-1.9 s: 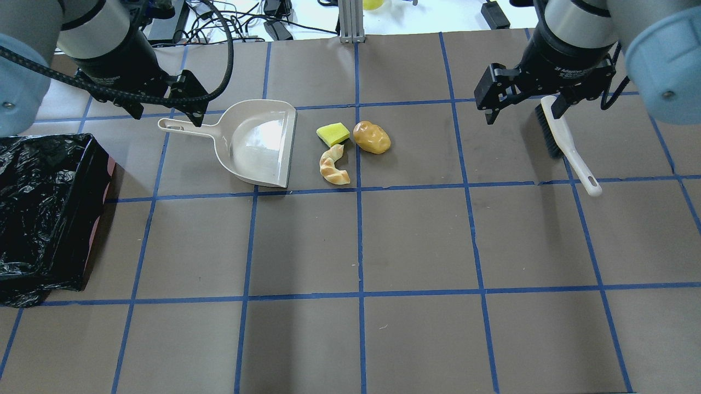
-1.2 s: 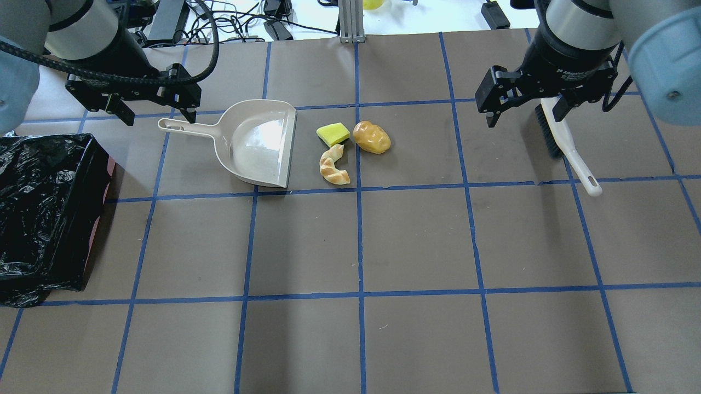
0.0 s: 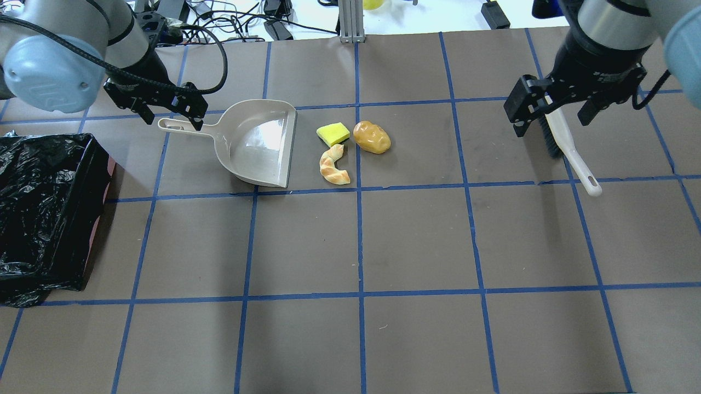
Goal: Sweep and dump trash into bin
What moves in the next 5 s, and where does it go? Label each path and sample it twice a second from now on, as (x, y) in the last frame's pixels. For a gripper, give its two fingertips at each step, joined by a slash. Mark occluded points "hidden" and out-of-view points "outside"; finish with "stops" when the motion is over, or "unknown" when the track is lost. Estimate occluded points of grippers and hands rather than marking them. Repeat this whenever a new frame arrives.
robot's left gripper: (154, 122)/(199, 127) (171, 109)/(207, 122) (169, 105)/(192, 130) (184, 111)/(189, 141) (190, 121)/(188, 152) (190, 121)/(188, 148) (190, 123)/(189, 143) stops
robot's right gripper: (519, 132)/(579, 122) (575, 143)/(631, 133) (596, 154)/(646, 146) (597, 160)/(643, 157) (585, 166)/(628, 164) (578, 175)/(617, 170) (565, 175)/(604, 170) (563, 175)/(599, 170) (565, 177)/(597, 173) (569, 179)/(595, 175) (578, 180)/(590, 178)

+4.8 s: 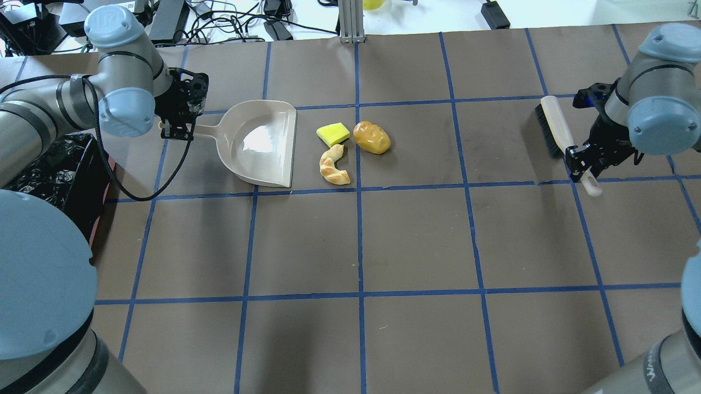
white hand brush with black bristles: (565, 141) (543, 135) (520, 128) (481, 132) (432, 144) (410, 158) (390, 168) (369, 173) (341, 171) (312, 170) (283, 171)
yellow sponge piece: (333, 134) (333, 134) (333, 134) (333, 134) (333, 134) (333, 134) (332, 133) (327, 132) (312, 129) (287, 126) hidden
golden-brown potato: (371, 137) (371, 137) (371, 137) (371, 137) (371, 137) (371, 137) (368, 136) (365, 135) hidden hidden (301, 112)
robot's right gripper: (572, 180)/(593, 177) (580, 178)/(591, 177) (545, 165)/(556, 165) (476, 166)/(488, 167) (422, 180)/(433, 181) (394, 194)/(406, 196) (382, 206)/(393, 208) (361, 207)/(373, 209) (328, 205)/(339, 207) (301, 203)/(312, 205) (273, 203)/(284, 205)

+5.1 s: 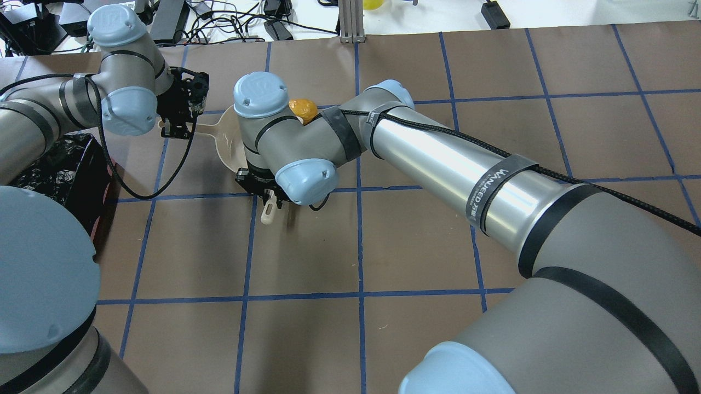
white hand brush with black bristles: (279, 171) (261, 169) (257, 161) (288, 140) (332, 116) (349, 108) (346, 109) (340, 110) (329, 115) (313, 124) (290, 134)
yellow sponge piece: hidden hidden hidden hidden (268, 117) (268, 117) (268, 117) (268, 117) (269, 117) (262, 118) (247, 122)
golden-brown potato: (301, 112) (299, 112) (297, 112) hidden (299, 112) (299, 112) (299, 112) (299, 112) (298, 112) (288, 115) (269, 121)
robot's right gripper: (269, 203)/(280, 205) (246, 202)/(257, 205) (237, 196)/(249, 199) (277, 172)/(289, 175) (334, 149)/(346, 150) (349, 147)/(360, 147) (346, 144)/(357, 143) (342, 147)/(353, 146) (332, 151)/(342, 149) (318, 162)/(328, 160) (294, 170)/(305, 168)

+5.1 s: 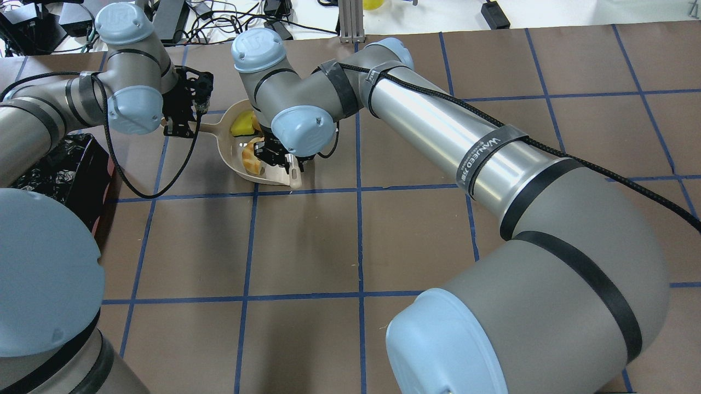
beige dustpan: (251, 139) (251, 139) (254, 136) (257, 128) (222, 114) (148, 112) (55, 144) (6, 180) (0, 198) hidden hidden
white hand brush with black bristles: (286, 136) (289, 133) (359, 95) (448, 83) (524, 103) (556, 119) (567, 125) (565, 128) (563, 129) (562, 132) (562, 135)
yellow sponge piece: (244, 124) (243, 124) (245, 122) (249, 117) (214, 109) (140, 110) (48, 140) (0, 169) hidden hidden hidden
croissant: (255, 155) (255, 156) (258, 152) (262, 144) (224, 129) (147, 128) (55, 158) (3, 188) hidden hidden (44, 226)
golden-brown potato: (266, 123) hidden (274, 118) (275, 110) (240, 94) (169, 89) (76, 118) (20, 151) (0, 171) hidden (59, 201)
robot's left gripper: (193, 126)/(191, 138) (193, 126)/(191, 138) (194, 125)/(192, 137) (200, 124)/(199, 136) (168, 123)/(167, 134) (82, 126)/(79, 138) outside outside outside outside outside
robot's right gripper: (290, 171)/(301, 169) (286, 172)/(297, 170) (347, 136)/(359, 135) (449, 121)/(463, 120) (539, 146)/(553, 146) (566, 156)/(579, 155) (581, 162)/(593, 161) (574, 162)/(586, 162) (572, 163)/(584, 163) (570, 168)/(582, 167) (570, 170)/(581, 170)

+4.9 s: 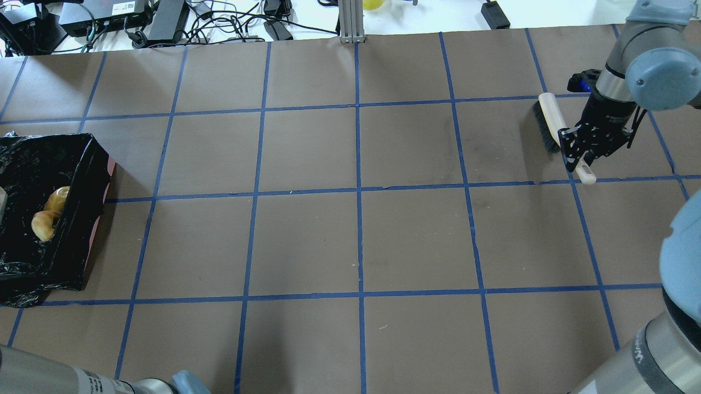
beige dustpan: hidden hidden hidden hidden (0, 170) (51, 136) (113, 126) (176, 124) (240, 122) (256, 131) (257, 137)
robot's left gripper: outside outside outside outside outside outside (85, 98)/(83, 110) (168, 105)/(167, 116) (197, 105)/(195, 116) (195, 116)/(192, 127) (199, 126)/(196, 137)
robot's right gripper: (570, 170)/(581, 170) (569, 171)/(582, 171) (567, 167)/(589, 166) (579, 136)/(624, 135) (564, 109)/(619, 104) (504, 112)/(558, 101) (486, 112)/(540, 103) (478, 113)/(531, 106) (479, 114)/(532, 106) (482, 115)/(536, 107) (488, 116)/(543, 106)

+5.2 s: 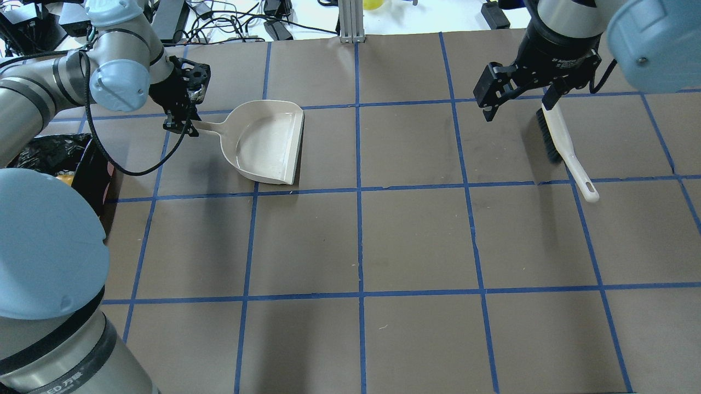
robot's left gripper: (198, 126)/(196, 137) (196, 123)/(193, 133) (196, 120)/(193, 134) (187, 101)/(183, 132) (159, 103)/(167, 136) (137, 141)/(163, 170) (123, 156)/(171, 165) (151, 136)/(205, 133) (129, 122)/(188, 122) (143, 116)/(200, 114) (147, 115)/(203, 112)

